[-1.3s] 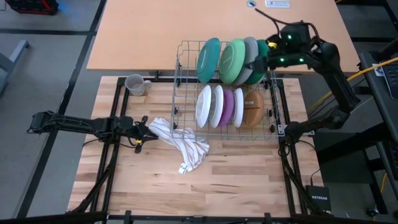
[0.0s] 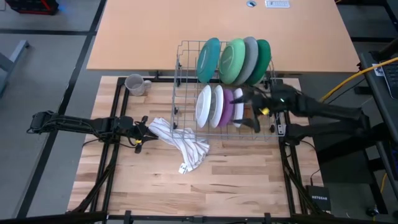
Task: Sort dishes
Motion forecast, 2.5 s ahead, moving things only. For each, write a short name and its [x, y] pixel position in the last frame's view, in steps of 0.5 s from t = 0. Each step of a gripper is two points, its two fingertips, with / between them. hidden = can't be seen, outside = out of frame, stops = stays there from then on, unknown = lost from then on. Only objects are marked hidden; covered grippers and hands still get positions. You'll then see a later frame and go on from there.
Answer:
robot's right gripper: [231, 119]/[229, 101] [252, 126]/[249, 110] [256, 136]/[250, 119] [253, 136]/[249, 119] stops

